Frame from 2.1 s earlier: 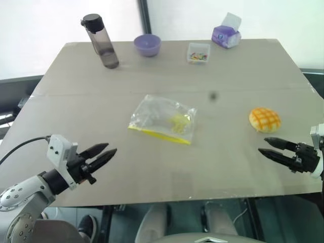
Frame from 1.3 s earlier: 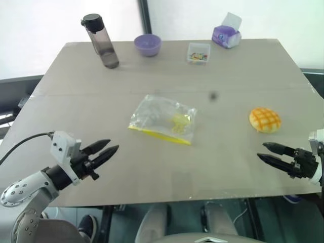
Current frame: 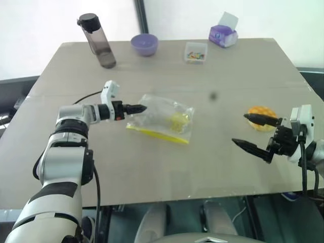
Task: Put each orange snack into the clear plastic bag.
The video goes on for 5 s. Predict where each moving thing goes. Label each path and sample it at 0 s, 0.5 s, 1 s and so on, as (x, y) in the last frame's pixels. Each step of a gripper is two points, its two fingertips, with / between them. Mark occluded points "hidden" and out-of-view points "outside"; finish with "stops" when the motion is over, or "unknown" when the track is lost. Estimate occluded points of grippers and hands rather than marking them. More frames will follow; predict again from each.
clear plastic bag with yellow zipper: (161, 119) (173, 127) (178, 128) (182, 129) (182, 128) (180, 126) (179, 119) (184, 108) (184, 98) (179, 98) (177, 98)
left gripper: (145, 107)/(147, 108) (151, 125)/(153, 124) (155, 127)/(157, 127) (160, 129)/(162, 130) (160, 131)/(163, 131) (161, 135)/(163, 136) (159, 132)/(161, 133) (161, 132)/(164, 135) (167, 123)/(170, 129) (168, 103)/(172, 109) (166, 105)/(169, 111)
right gripper: (244, 115)/(232, 139) (244, 113)/(231, 139) (231, 113)/(220, 137) (215, 113)/(205, 136) (209, 112)/(204, 129) (206, 109)/(205, 116) (205, 102)/(205, 107) (211, 93)/(209, 97) (212, 89)/(210, 92) (206, 90)/(204, 93) (204, 90)/(201, 93)

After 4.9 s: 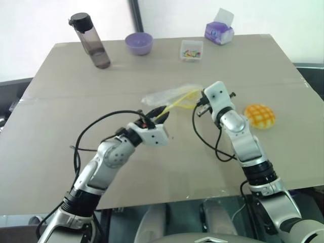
clear plastic bag with yellow zipper: (177, 98) (177, 97) (177, 94) (178, 92) (177, 92) (178, 93) (179, 94) (180, 98) (180, 99) (180, 97) (181, 95)
left gripper: (167, 106)/(170, 112) (166, 104)/(169, 109) (161, 100)/(164, 105) (158, 96)/(160, 99) (157, 95)/(159, 98) (157, 96)/(159, 99) (161, 99)/(163, 102) (168, 104)/(170, 108) (171, 107)/(173, 111) (168, 105)/(170, 108) (166, 102)/(167, 105)
right gripper: (204, 90)/(201, 93) (204, 90)/(201, 93) (203, 90)/(201, 93) (203, 89)/(200, 92) (206, 84)/(198, 91) (206, 85)/(195, 93) (196, 95)/(192, 99) (192, 97)/(188, 102) (195, 99)/(191, 104) (218, 106)/(213, 107) (241, 112)/(236, 109)

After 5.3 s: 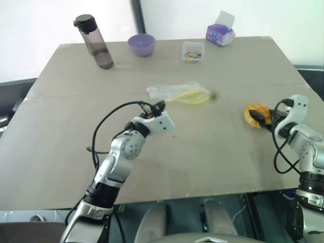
clear plastic bag with yellow zipper: (181, 93) (181, 94) (186, 95) (189, 98) (195, 104) (193, 106) (193, 106) (192, 106) (197, 92) (204, 80) (204, 87)
round orange bun: (259, 116) (260, 118) (216, 116) (209, 110) (206, 106) (198, 107) (197, 107) (196, 107) (198, 97) (202, 90) (202, 96)
left gripper: (164, 100)/(166, 104) (164, 101)/(166, 105) (168, 102)/(170, 105) (178, 105)/(179, 109) (187, 111)/(188, 115) (175, 107)/(176, 110) (170, 105)/(172, 108) (171, 105)/(172, 108) (171, 82)/(173, 85) (176, 60)/(178, 64) (180, 66)/(182, 70)
right gripper: (255, 115)/(249, 111) (258, 120)/(255, 117) (218, 118)/(215, 117) (212, 108)/(209, 110) (206, 104)/(204, 106) (217, 119)/(213, 126) (224, 123)/(219, 133) (219, 120)/(215, 129) (227, 93)/(225, 99) (235, 67)/(233, 71) (218, 65)/(214, 76)

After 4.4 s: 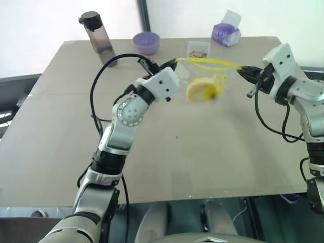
clear plastic bag with yellow zipper: (204, 79) (204, 85) (204, 92) (203, 94) (202, 94) (200, 93) (194, 93) (192, 94) (197, 95) stops
round orange bun: (202, 89) (202, 95) (202, 100) (203, 103) (202, 104) (201, 104) (197, 104) (199, 103) (204, 103) stops
left gripper: (175, 59)/(177, 62) (179, 65)/(181, 69) (184, 71)/(185, 75) (184, 73)/(186, 77) (180, 72)/(181, 76) (175, 71)/(177, 76) (161, 70)/(163, 74) (144, 70)/(150, 74) (148, 69)/(156, 75) (168, 72)/(172, 80) (170, 78)/(173, 86)
right gripper: (239, 67)/(237, 70) (222, 65)/(218, 75) (204, 63)/(199, 80) (196, 64)/(191, 81) (194, 68)/(191, 80) (192, 73)/(190, 79) (195, 76)/(194, 81) (201, 77)/(200, 81) (205, 76)/(204, 80) stops

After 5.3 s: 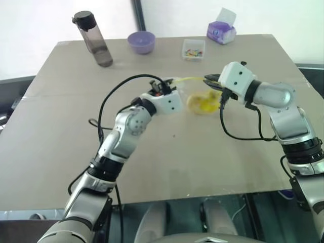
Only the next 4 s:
clear plastic bag with yellow zipper: (195, 95) (194, 95) (195, 96) (195, 97) (192, 95) (186, 89) (190, 72) (191, 104) (192, 118)
round orange bun: (202, 103) (201, 104) (201, 103) (201, 103) (198, 102) (192, 97) (197, 84) (199, 103) (196, 112)
left gripper: (173, 79)/(176, 88) (171, 78)/(172, 84) (171, 78)/(173, 84) (171, 78)/(173, 84) (167, 76)/(168, 81) (158, 69)/(161, 73) (163, 56)/(166, 59) (168, 112)/(171, 115) (169, 124)/(177, 133)
right gripper: (204, 76)/(203, 80) (203, 76)/(201, 80) (202, 77)/(200, 83) (203, 80)/(202, 84) (204, 80)/(203, 84) (206, 75)/(206, 79) (215, 50)/(214, 54) (213, 98)/(213, 102) (226, 135)/(222, 144)

